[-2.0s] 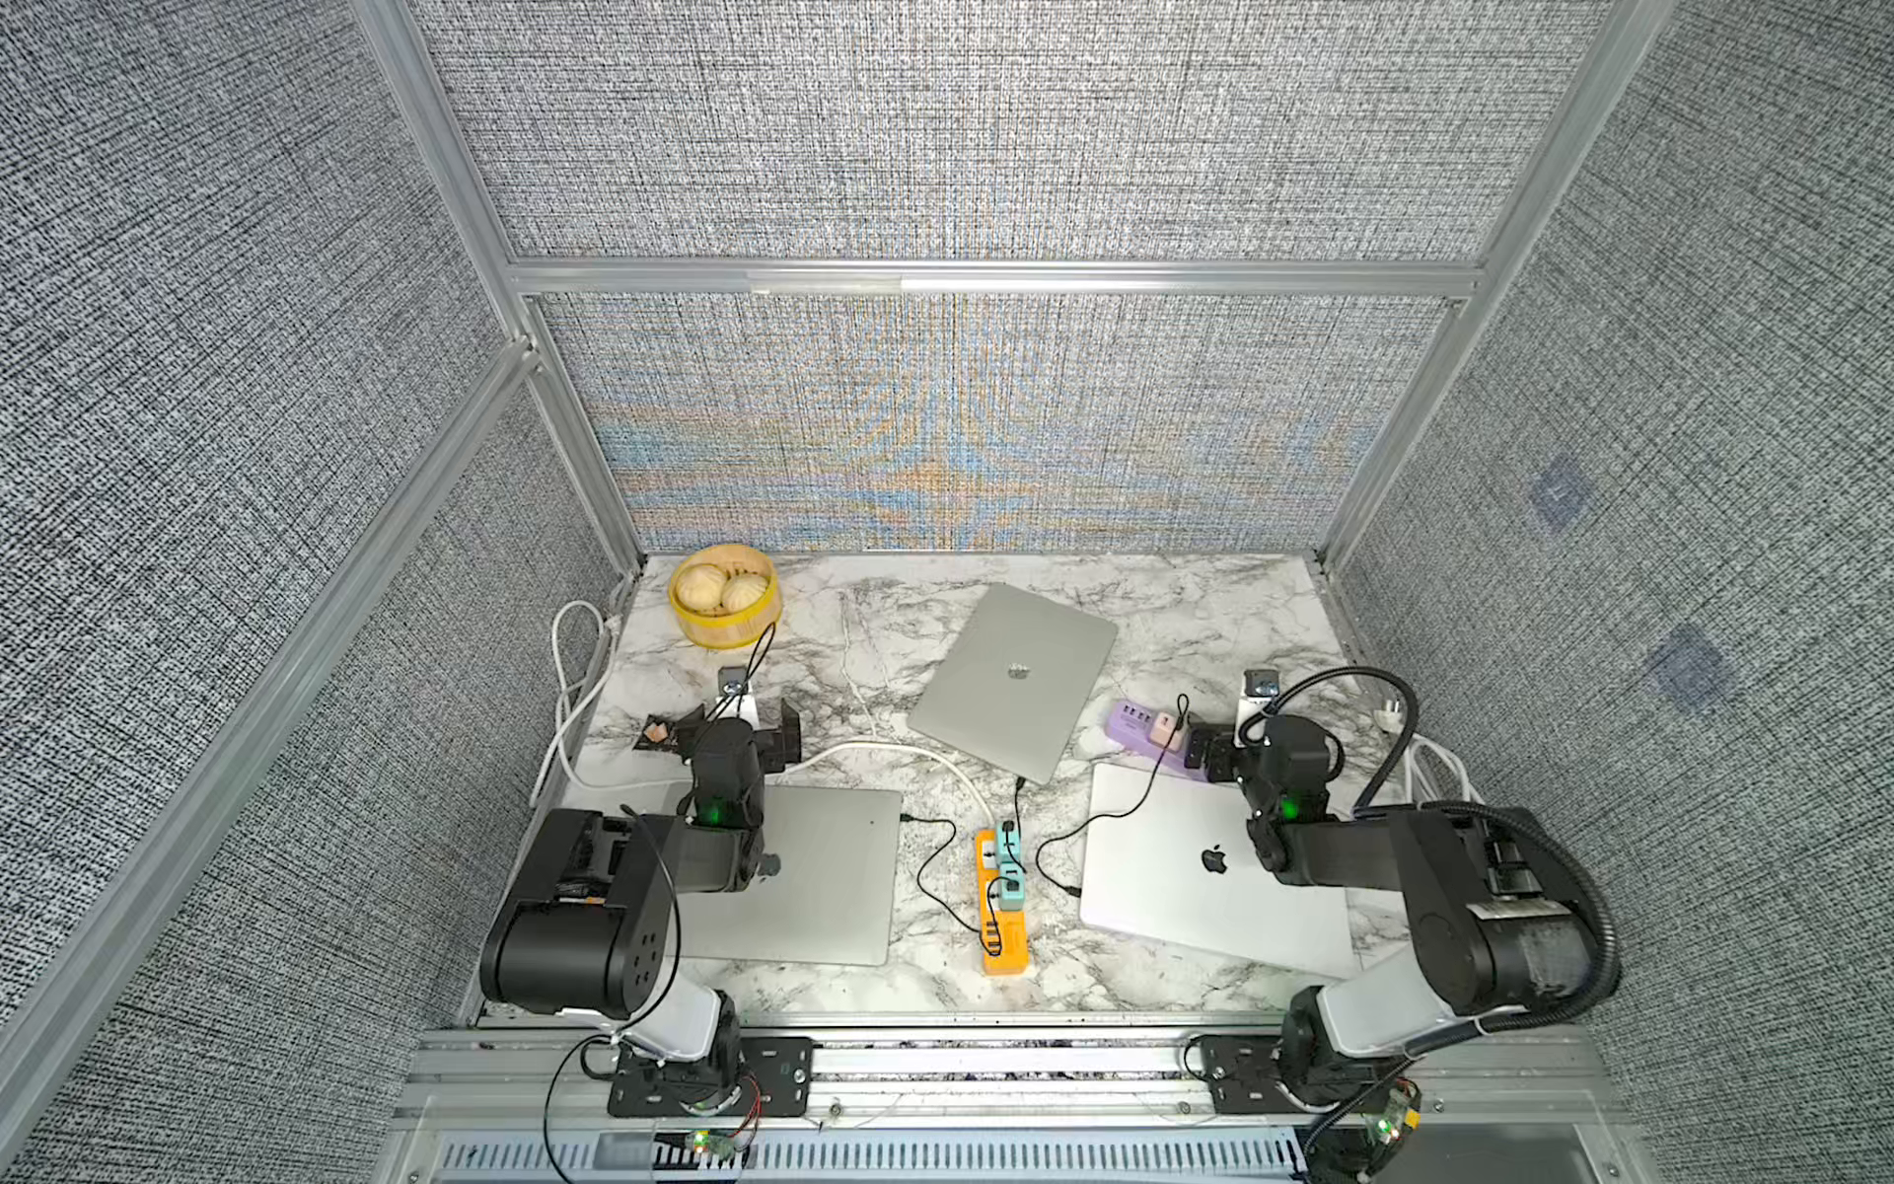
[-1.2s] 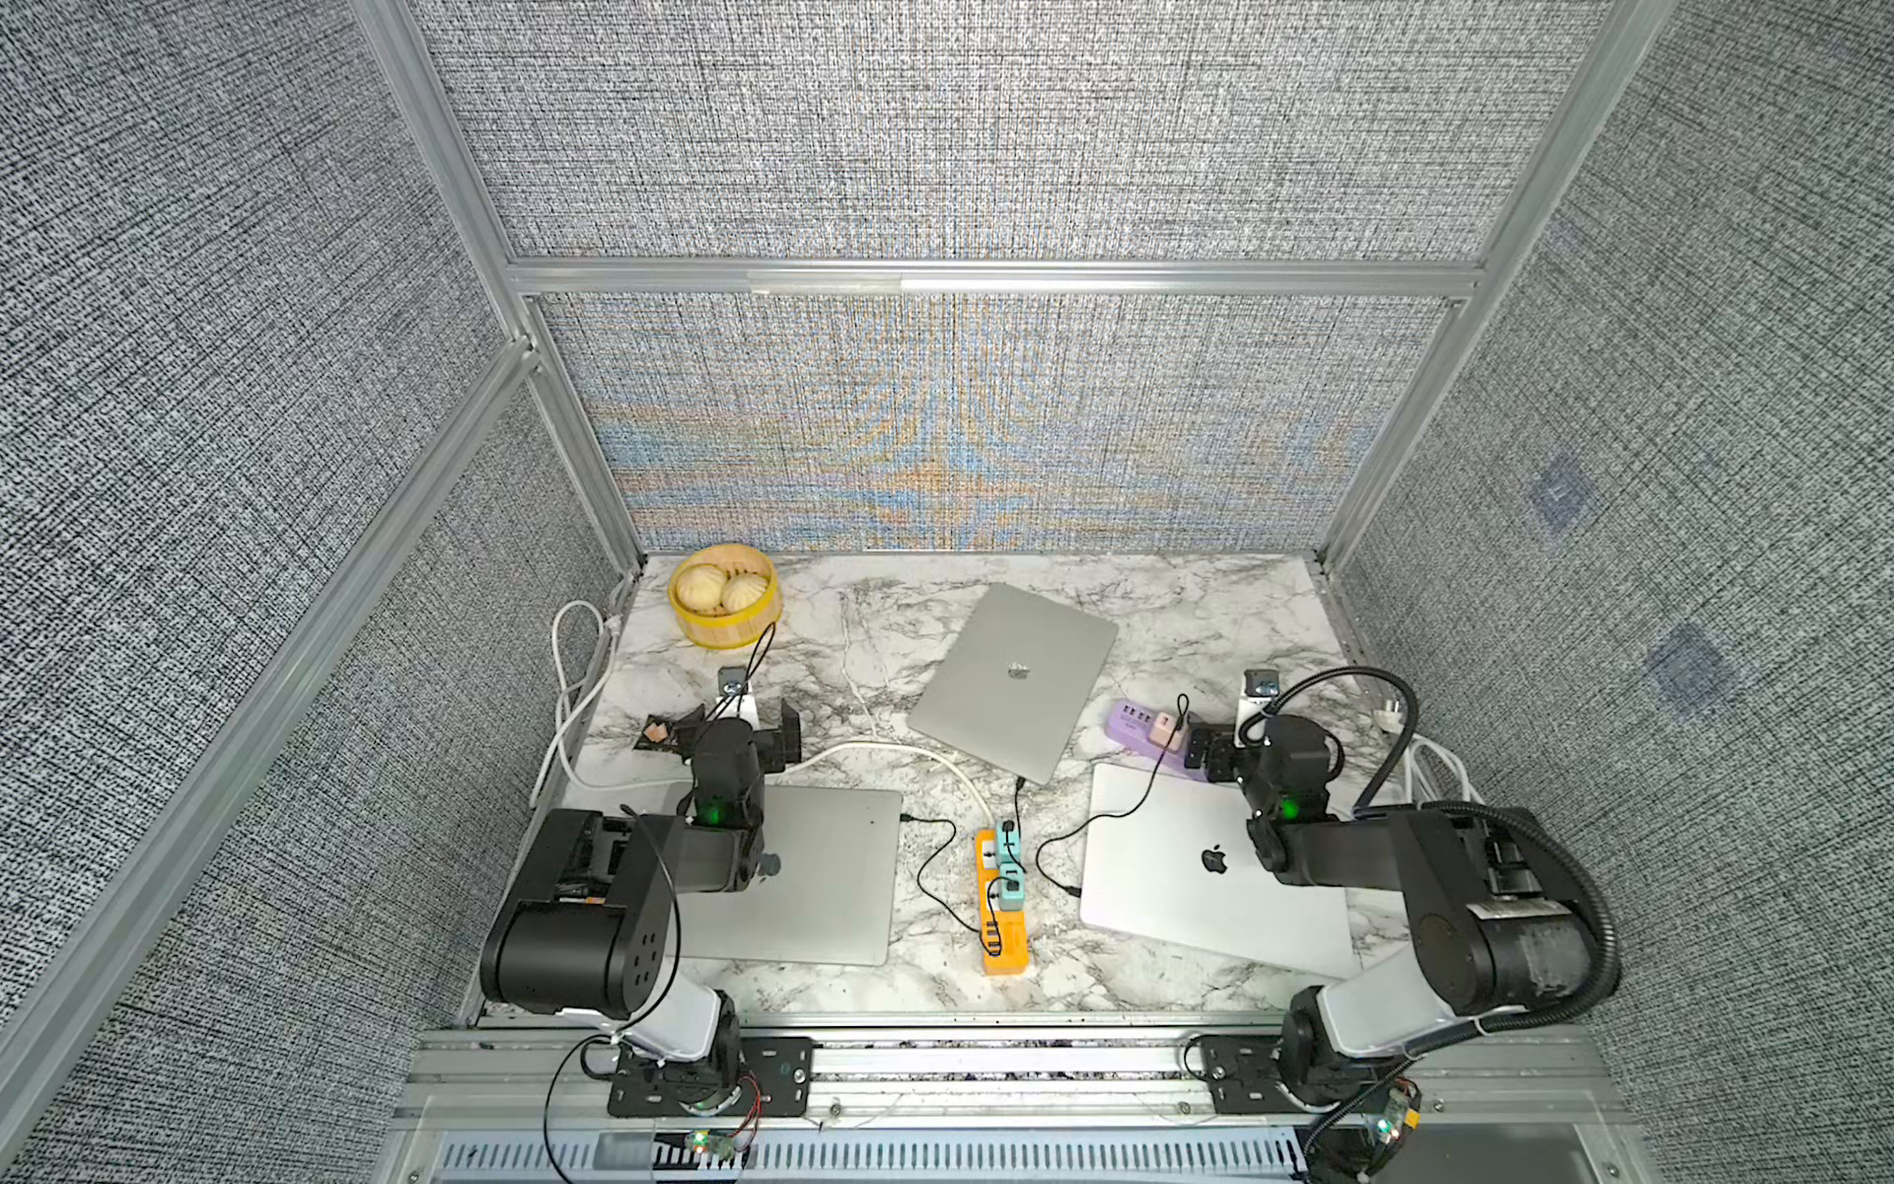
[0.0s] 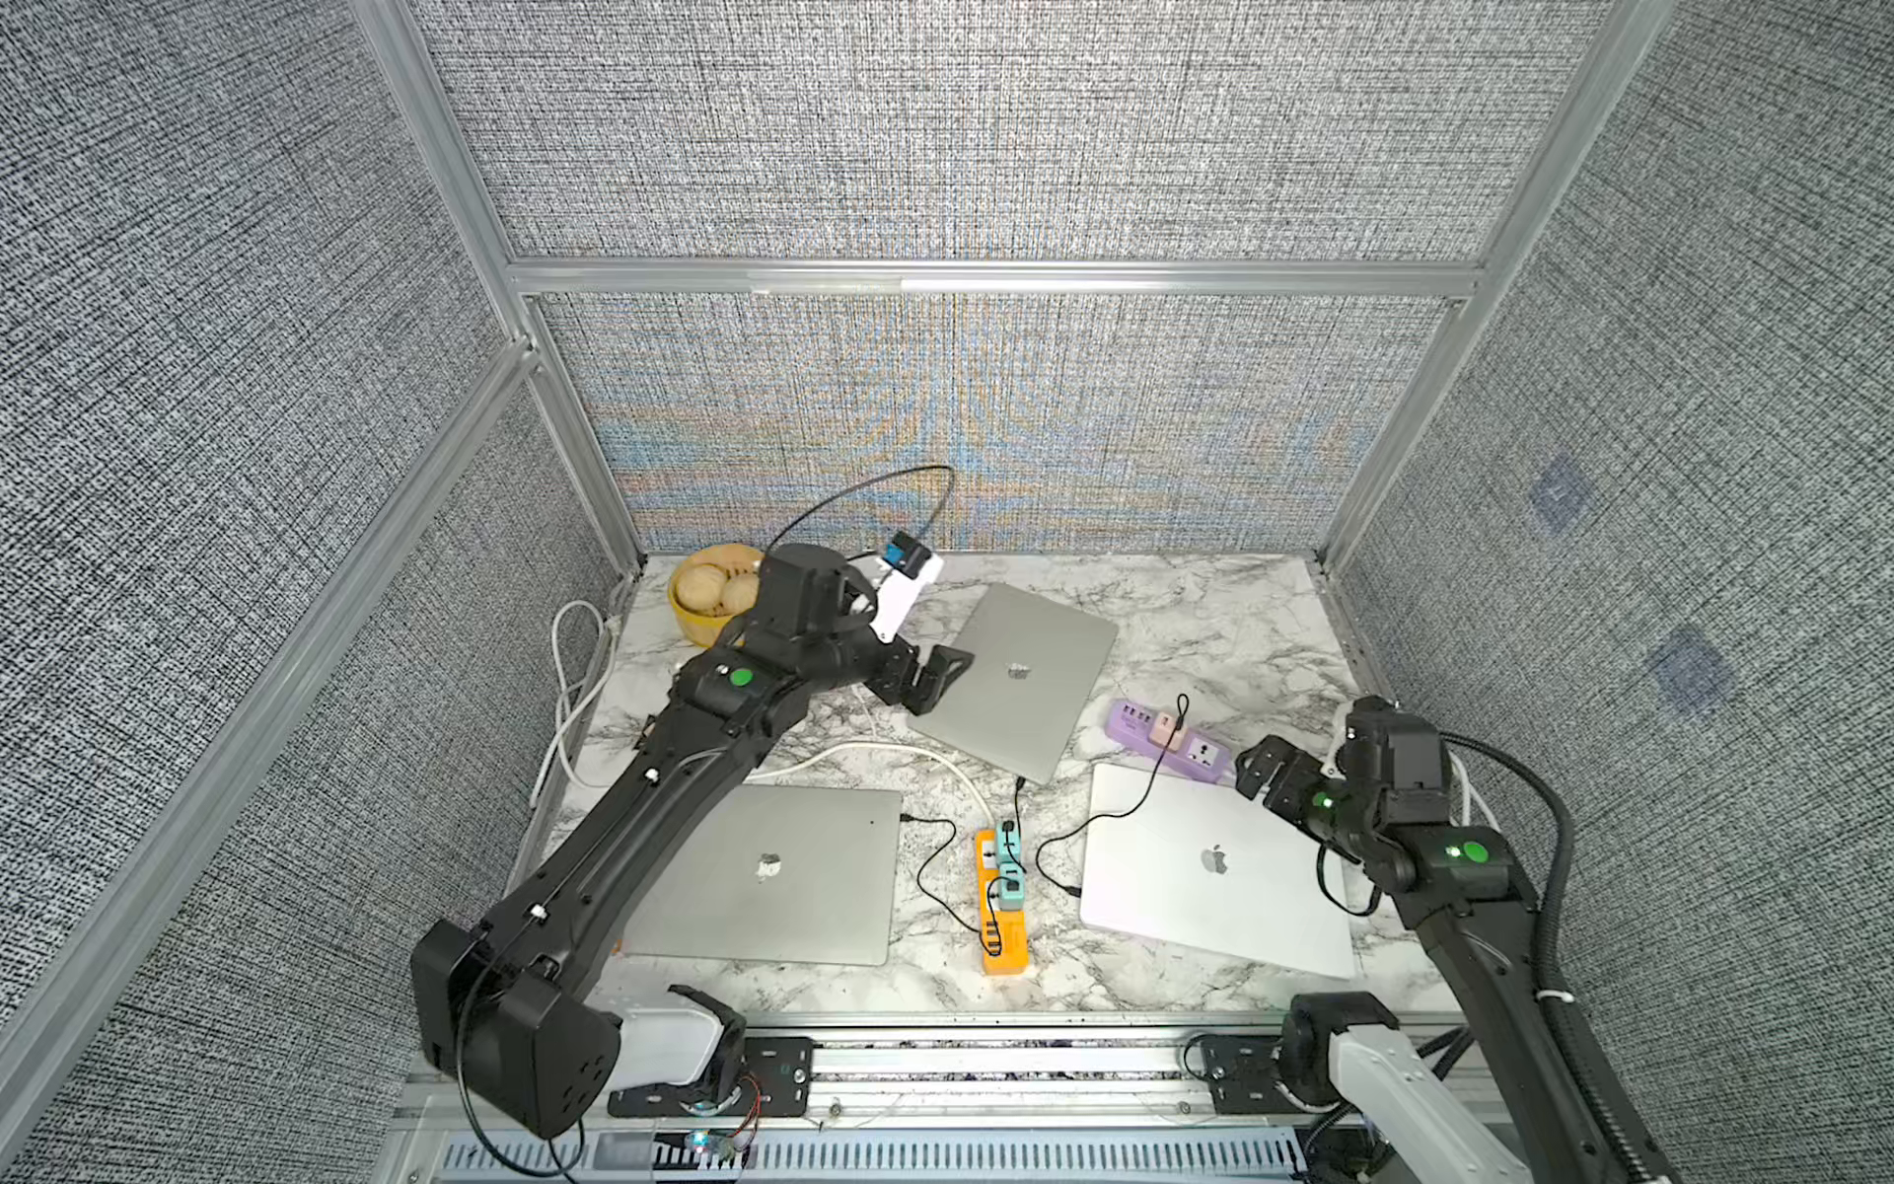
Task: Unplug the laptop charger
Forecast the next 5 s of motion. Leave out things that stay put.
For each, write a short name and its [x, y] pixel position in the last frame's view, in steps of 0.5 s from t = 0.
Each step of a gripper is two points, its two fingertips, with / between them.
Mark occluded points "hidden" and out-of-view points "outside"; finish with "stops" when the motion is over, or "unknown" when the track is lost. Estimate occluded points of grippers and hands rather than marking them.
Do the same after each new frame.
robot's left gripper: [909, 610]/[968, 656] [1042, 740]/[1063, 814] [1085, 820]/[1086, 860] [1091, 856]/[1091, 880] [1077, 884]/[1075, 901] stops
robot's right gripper: [1239, 759]/[1309, 802] [1163, 846]/[1212, 901] [1150, 883]/[1174, 919] [1154, 876]/[1168, 894] stops

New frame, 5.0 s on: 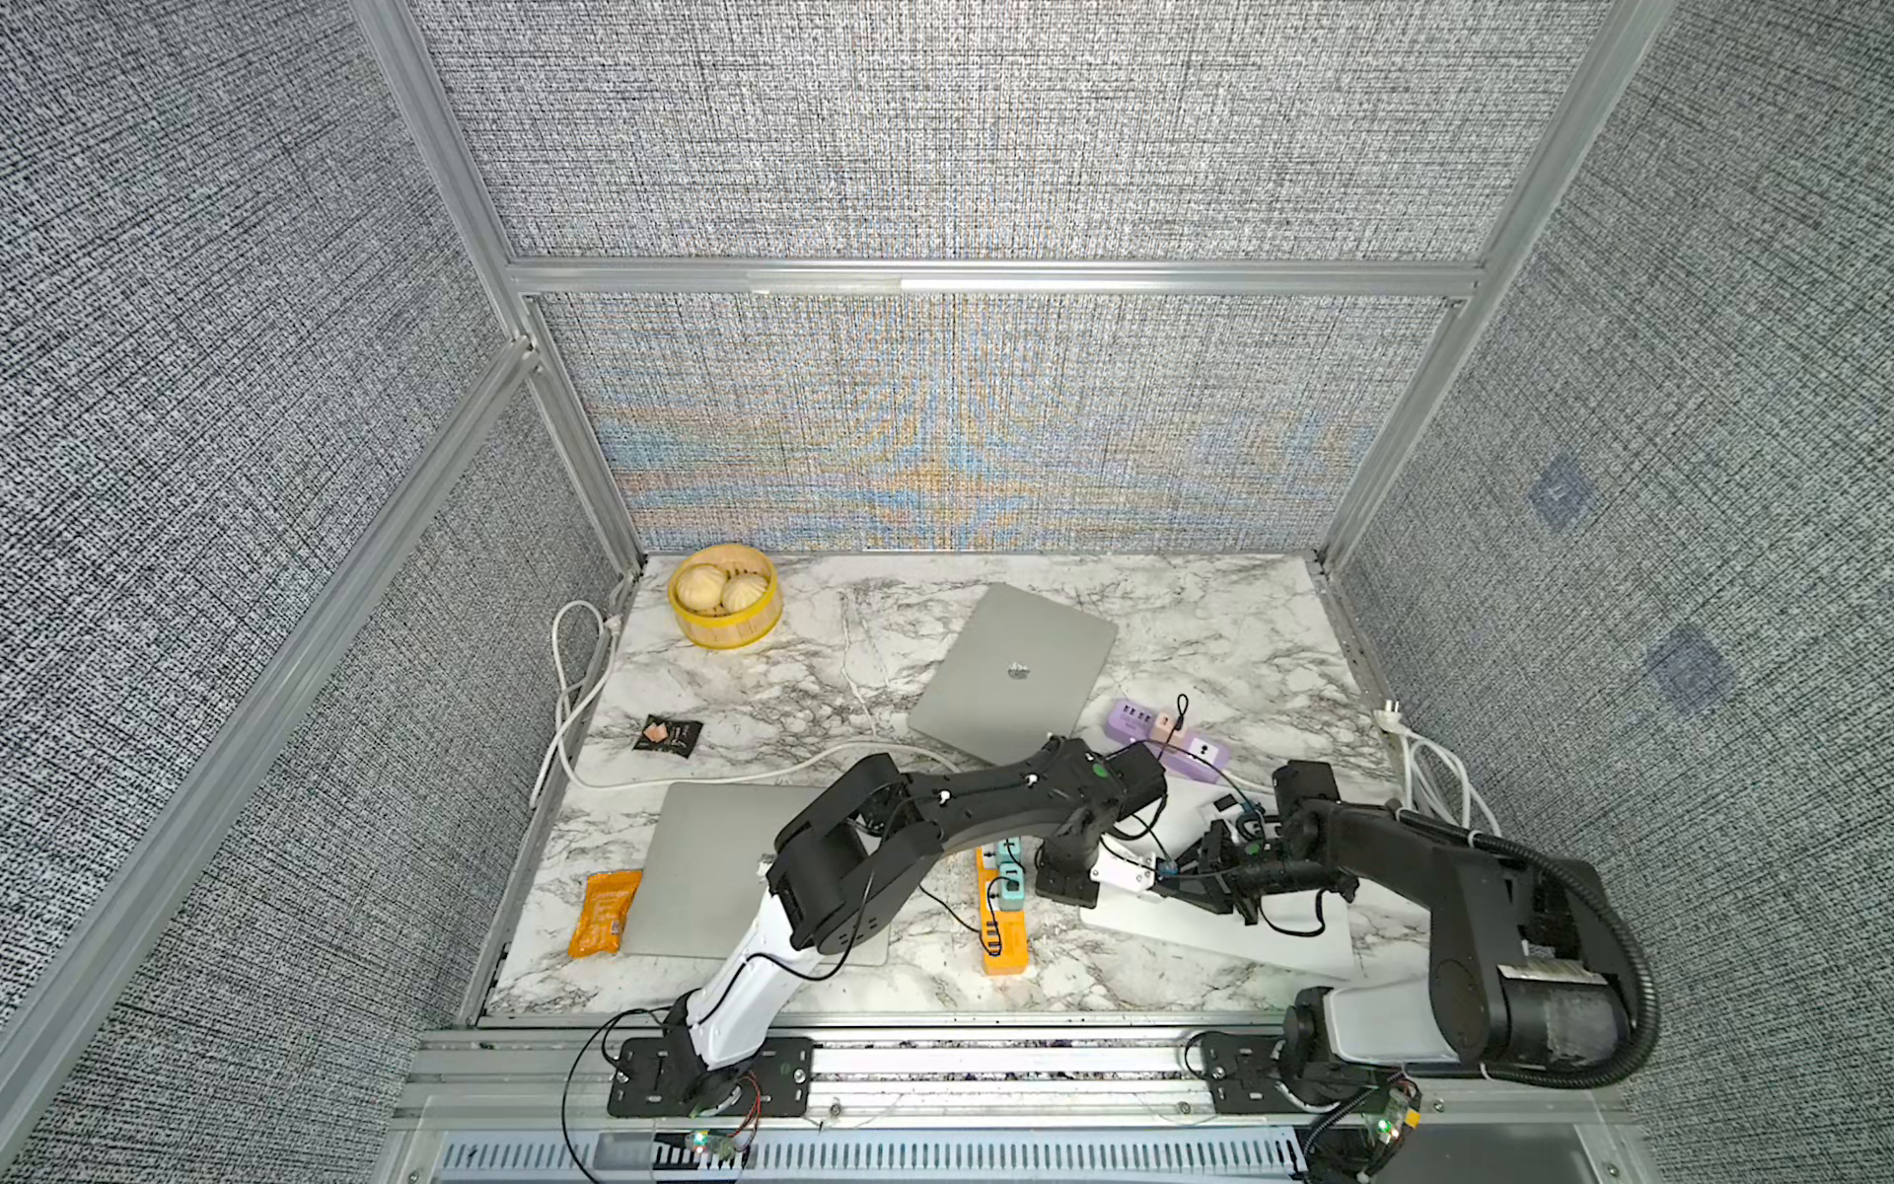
robot's left gripper: [1072, 891]/[1071, 892] [1063, 883]/[1062, 886] [1077, 862]/[1073, 883] [1113, 816]/[1112, 841] [1124, 720]/[1133, 730] [1145, 692]/[1145, 692] [1142, 706]/[1142, 706] stops
robot's right gripper: [1152, 880]/[1157, 888] [1152, 882]/[1157, 889] [1156, 868]/[1162, 877] [1186, 821]/[1197, 833] [1217, 739]/[1248, 749] [1199, 777]/[1234, 765] [1186, 761]/[1213, 739] [1181, 737]/[1202, 718] [1172, 747]/[1193, 725] stops

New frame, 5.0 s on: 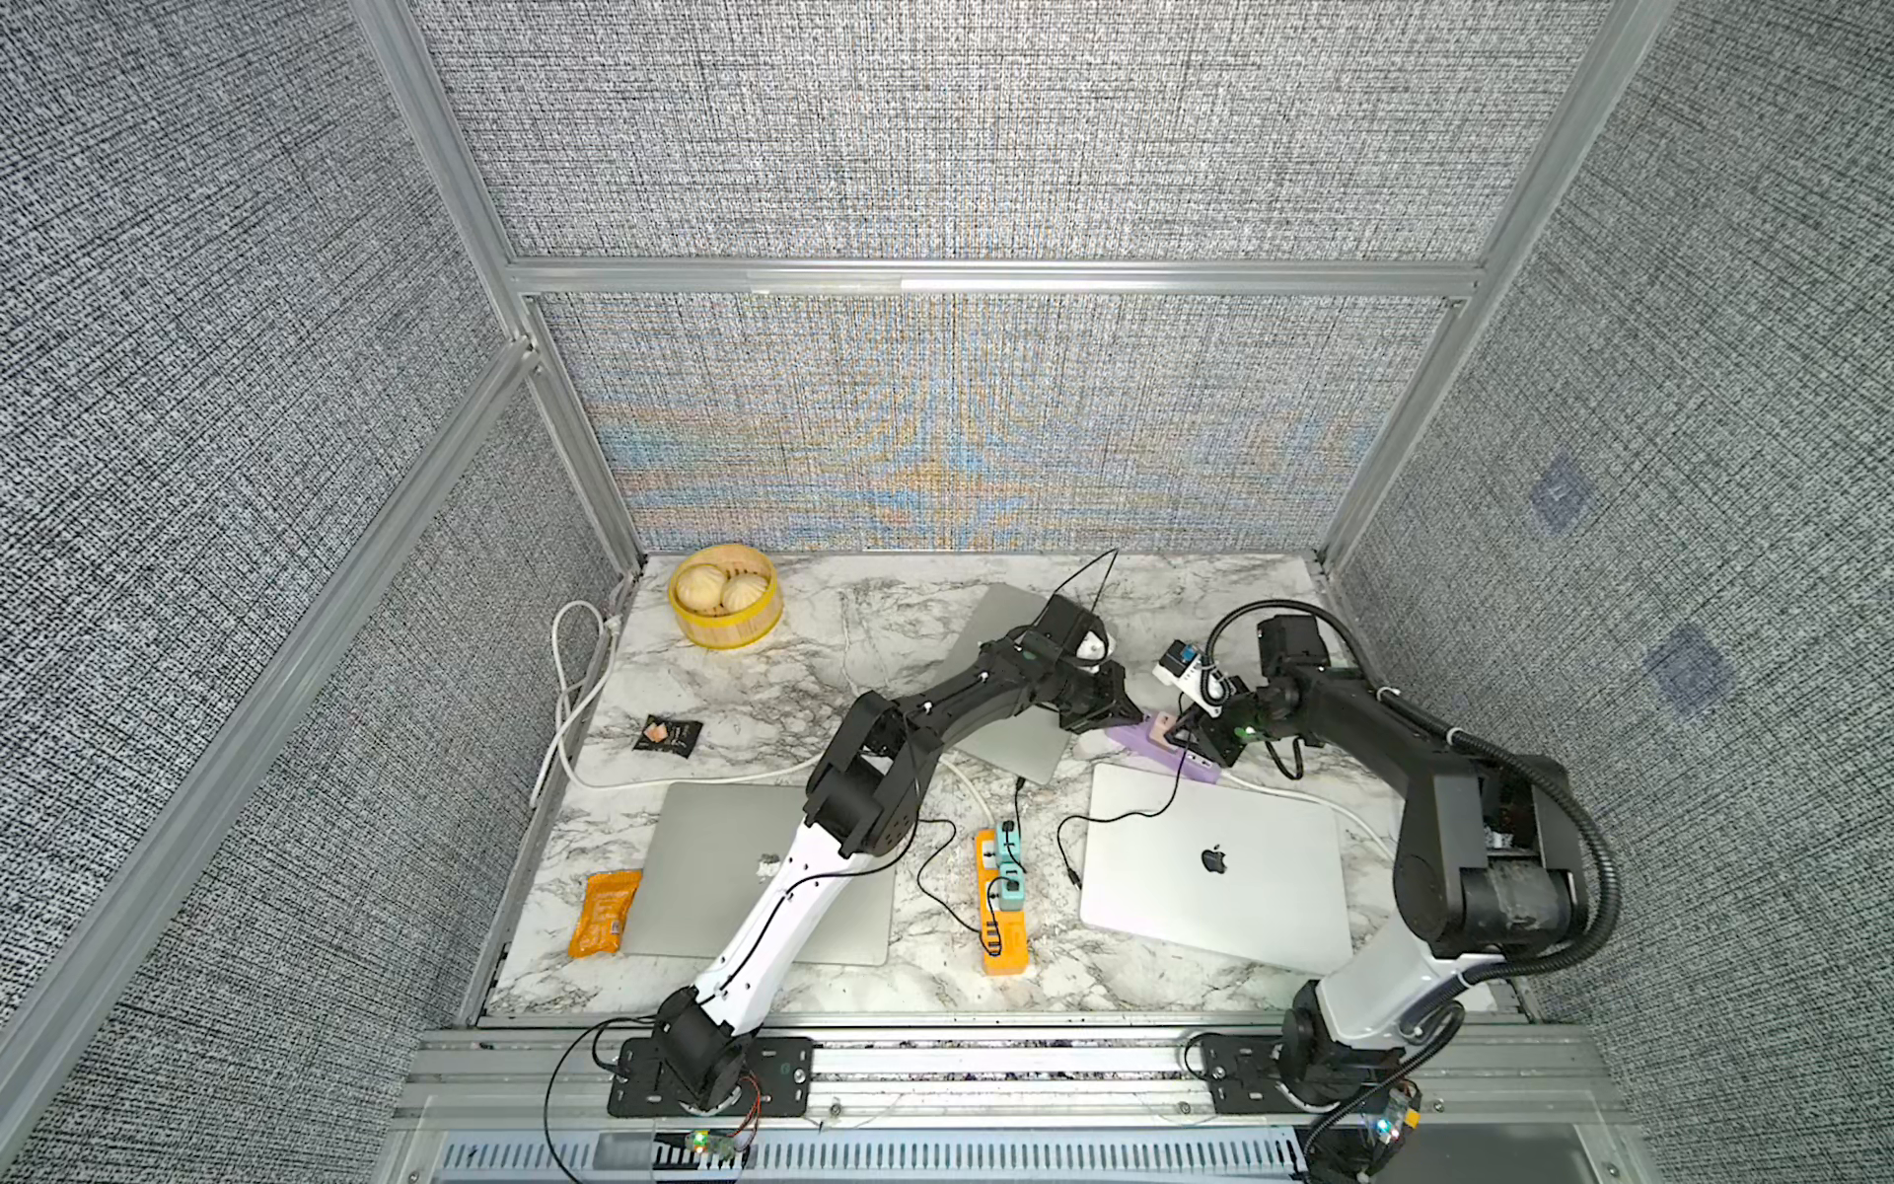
pink charger: [1163, 728] [1163, 728] [1163, 726] [1168, 707] [1181, 684] [1207, 647] [1212, 654] [1200, 656] [1190, 673] [1192, 683] [1195, 689]
long black charging cable: [1127, 808] [1127, 808] [1128, 806] [1133, 794] [1139, 781] [1165, 708] stops
robot's left gripper: [1141, 718]/[1142, 718] [1141, 721]/[1141, 721] [1140, 723]/[1140, 723] [1141, 724]/[1142, 724] [1143, 708]/[1144, 708] [1130, 668]/[1131, 668] [1109, 663]/[1113, 660] [1090, 665]/[1095, 662] stops
robot's right gripper: [1168, 738]/[1178, 725] [1171, 735]/[1179, 725] [1172, 735]/[1179, 725] [1171, 729]/[1178, 719] [1187, 694]/[1196, 684] [1218, 645]/[1229, 638] [1223, 661]/[1234, 661] [1208, 657]/[1217, 662] [1195, 673]/[1203, 679] [1189, 680]/[1205, 693] [1211, 677]/[1246, 693]

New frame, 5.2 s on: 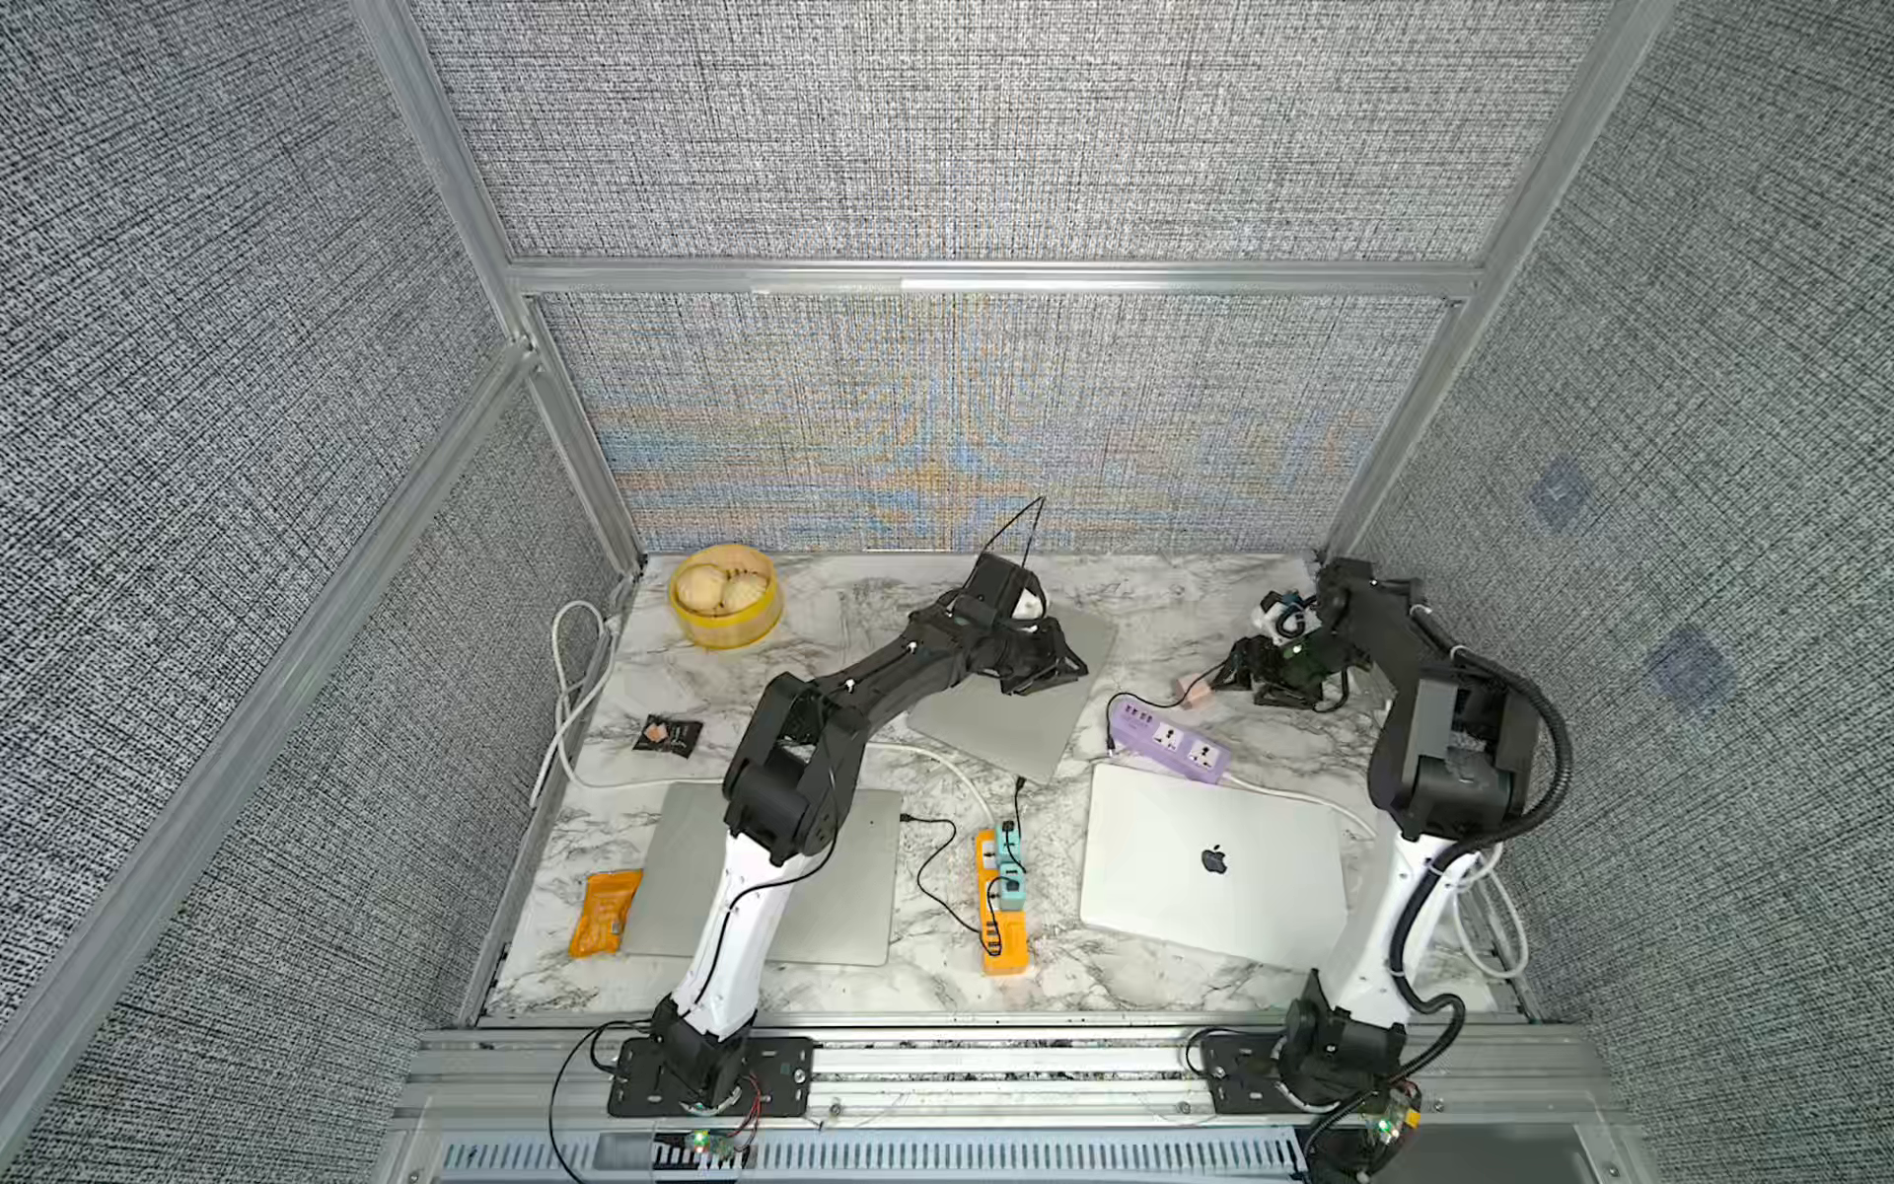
long black charging cable: [1160, 704] [1166, 707] [1182, 718] stops
robot's left gripper: [1080, 673]/[1086, 669] [1072, 677]/[1080, 673] [1069, 681]/[1077, 676] [1063, 682]/[1071, 678] [1014, 709]/[1026, 707] [1011, 765]/[1029, 768] [1011, 777]/[1030, 782] [1007, 776]/[1024, 782] [1013, 783]/[1028, 789] stops
robot's right gripper: [1217, 686]/[1256, 700] [1216, 716]/[1269, 725] [1227, 697]/[1289, 723] [1224, 661]/[1284, 690] [1141, 683]/[1205, 711] [1075, 692]/[1110, 718] [1062, 707]/[1084, 725] [1066, 686]/[1079, 702] [1065, 695]/[1078, 708] stops

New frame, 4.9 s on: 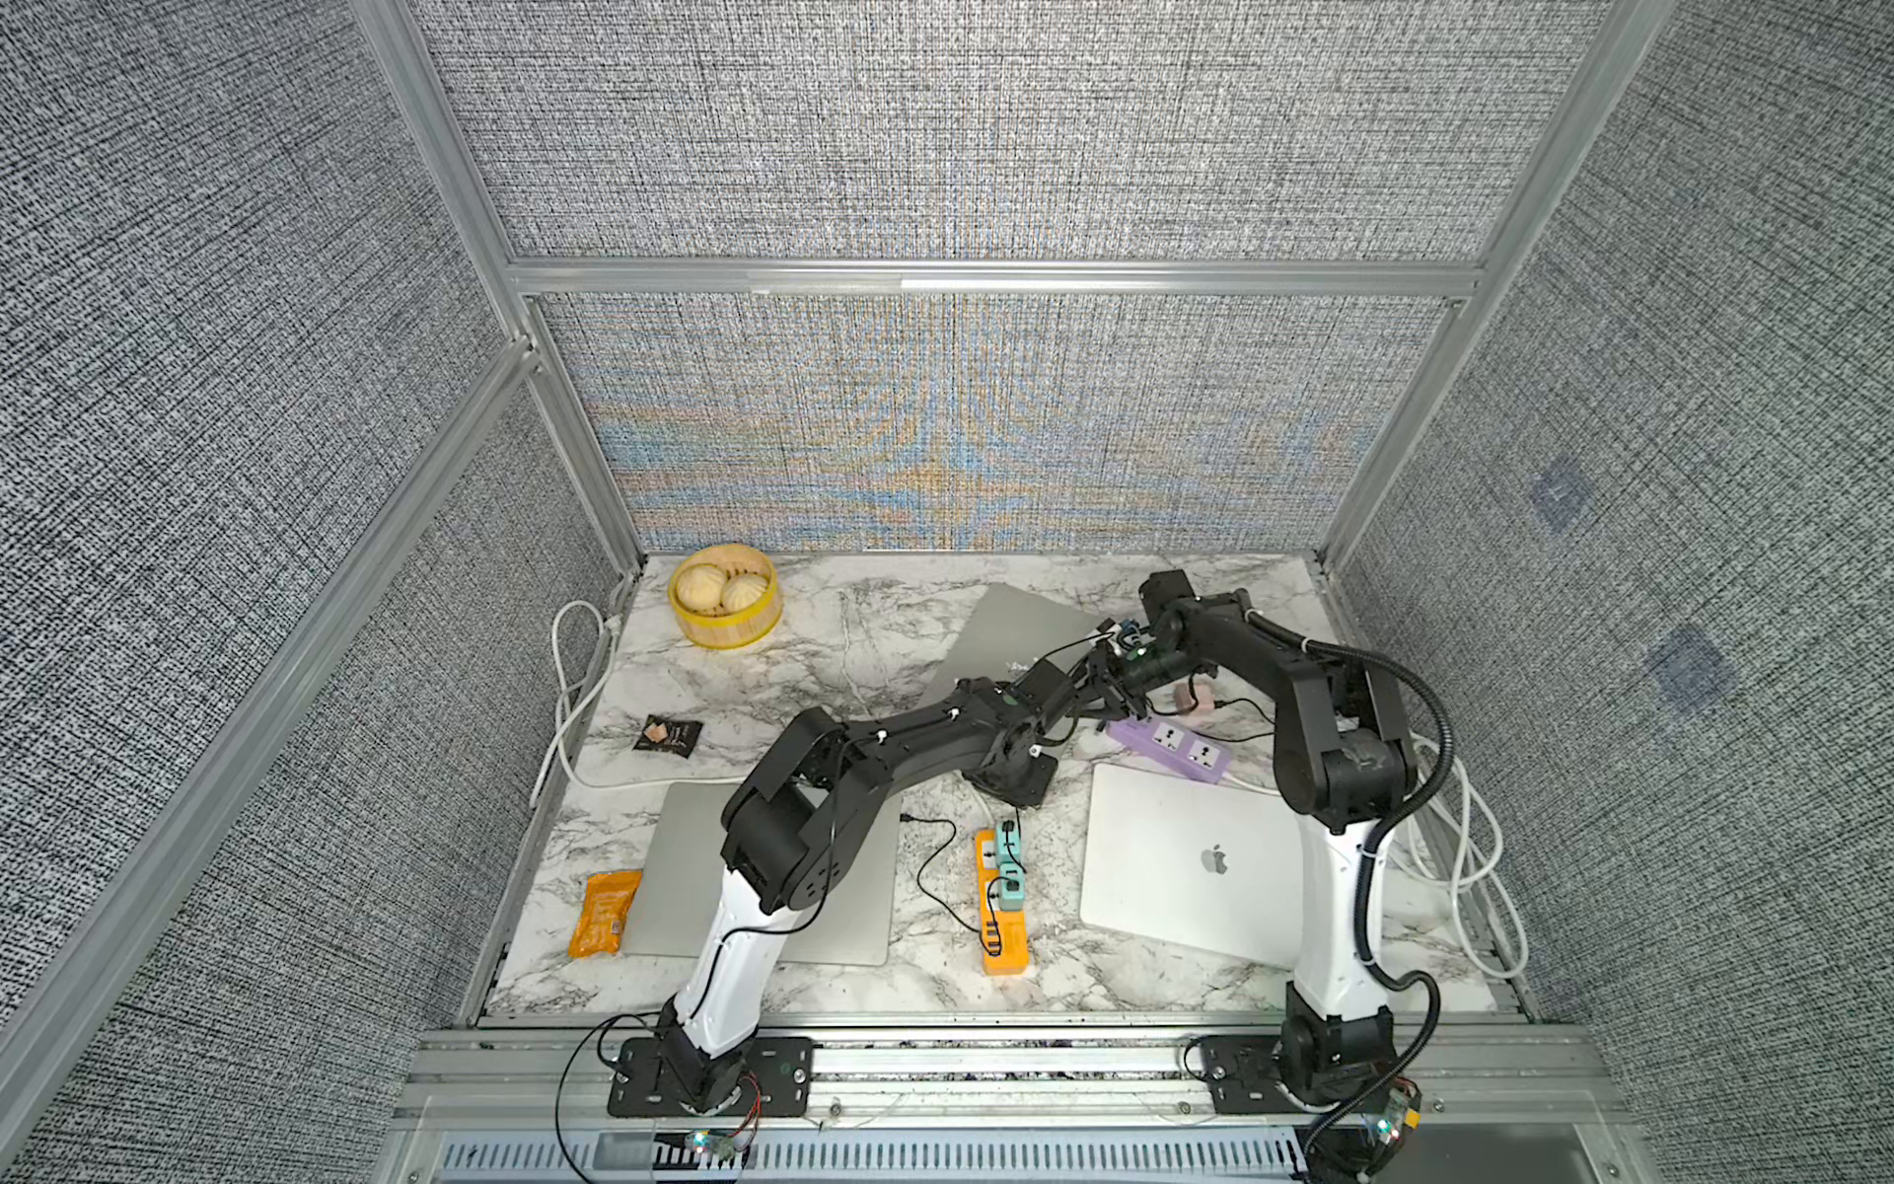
robot's left gripper: [1014, 790]/[1025, 795] [1018, 783]/[1027, 787] [1019, 785]/[1025, 787] [1020, 785]/[1022, 787] [1019, 787]/[1022, 788] [1018, 791]/[1021, 792] [1022, 786]/[1030, 790] [1031, 756]/[1049, 763] [1001, 752]/[1020, 755] [967, 797]/[986, 797] [963, 835]/[979, 832]
robot's right gripper: [1055, 700]/[1067, 713] [1055, 709]/[1066, 721] [1058, 720]/[1069, 731] [1059, 724]/[1067, 733] [1057, 729]/[1063, 734] [1058, 731]/[1064, 736] [1058, 724]/[1066, 730] [1058, 717]/[1069, 726] [1075, 713]/[1094, 717] [1082, 761]/[1094, 740] [1059, 813]/[1058, 779]

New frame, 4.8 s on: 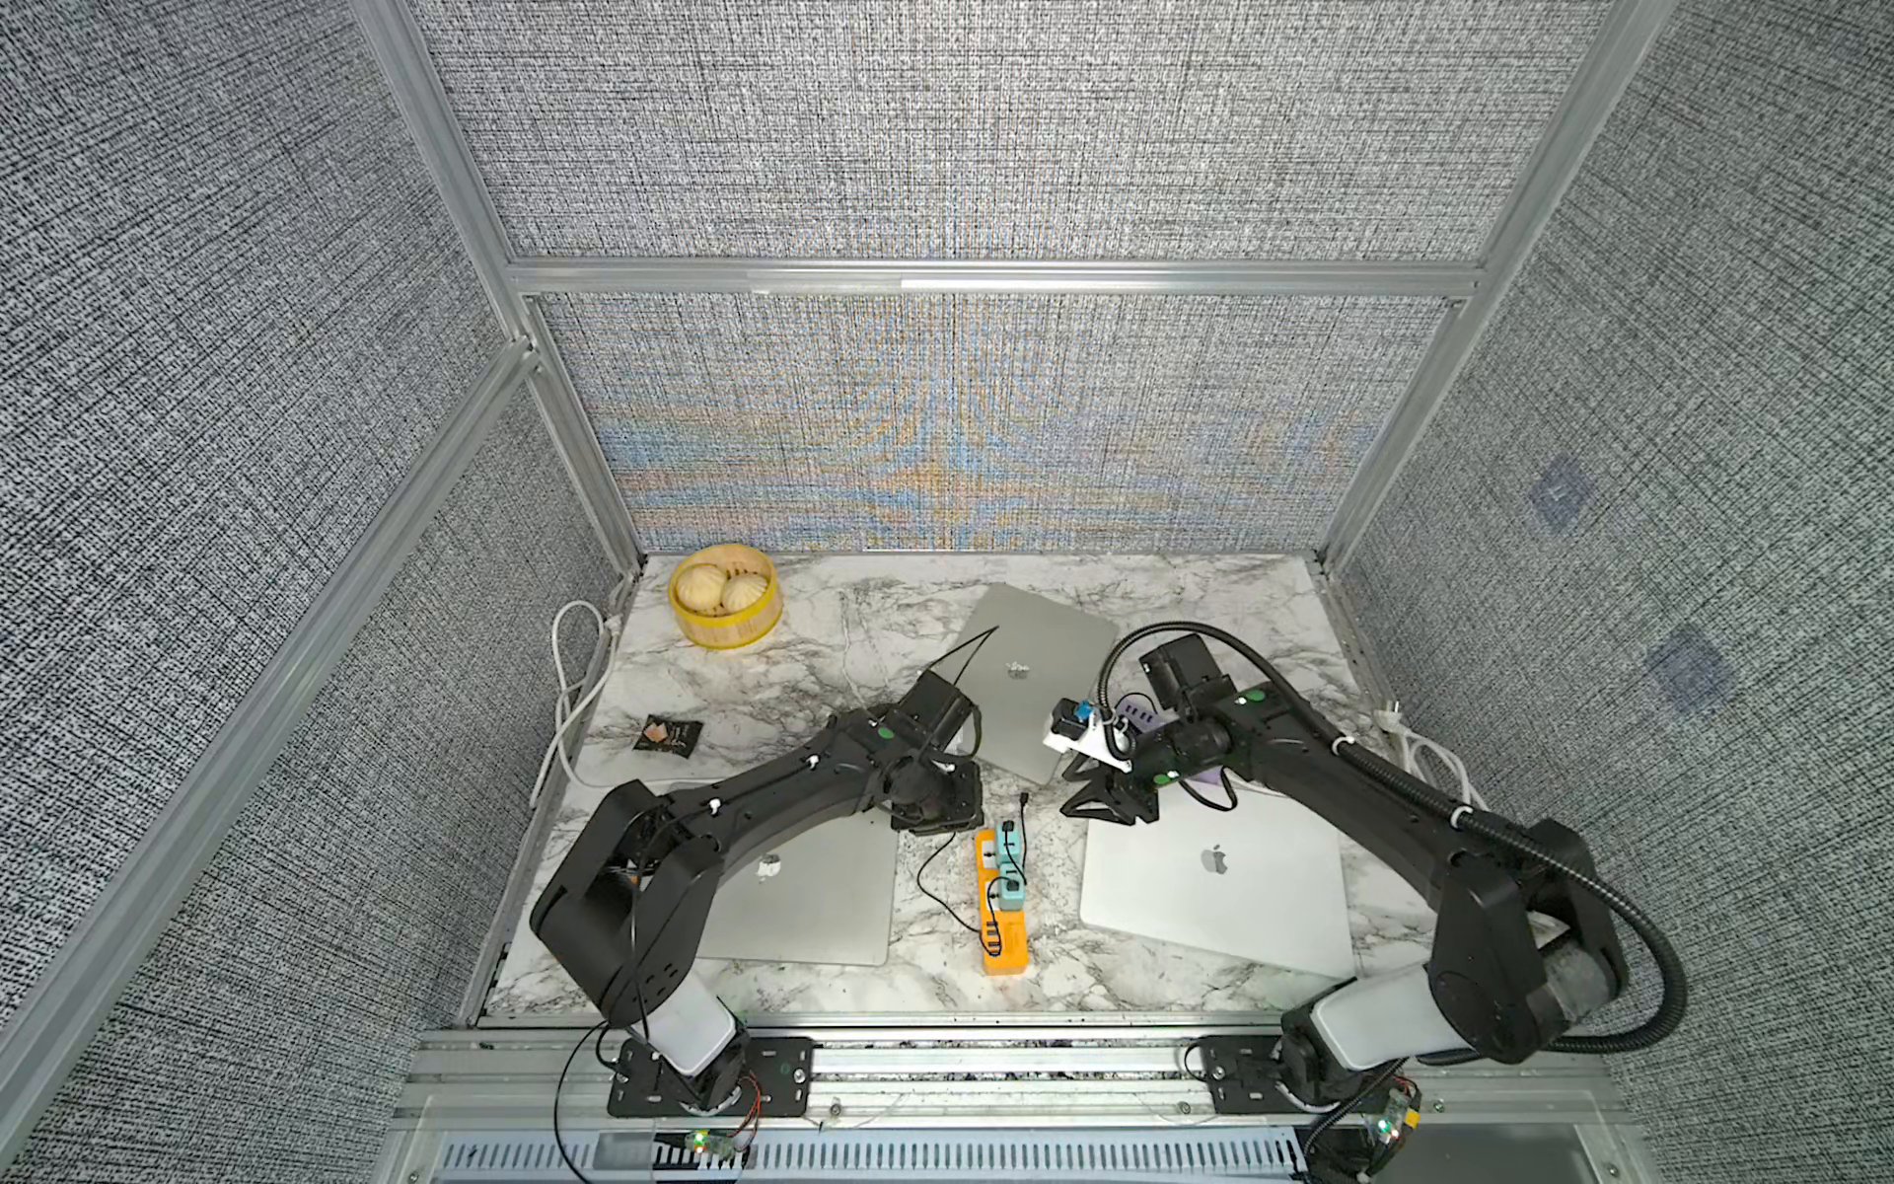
teal charger: [1009, 844] [1009, 844] [1009, 844] [1009, 844] [1009, 844] [1009, 844] [1006, 841] [1009, 843] [1011, 840] [1010, 827] [1018, 802]
robot's left gripper: [963, 823]/[980, 820] [976, 841]/[987, 837] [978, 846]/[986, 843] stops
robot's right gripper: [1064, 811]/[1066, 779] [1041, 832]/[1037, 793] [1027, 849]/[1020, 808] [1017, 855]/[1010, 813] [1012, 857]/[1005, 815] [1011, 856]/[1005, 820] [1009, 850]/[1004, 822] [1012, 852]/[1006, 822] [1011, 852]/[1005, 822] [1014, 841]/[1009, 812] [1011, 818]/[1008, 789]

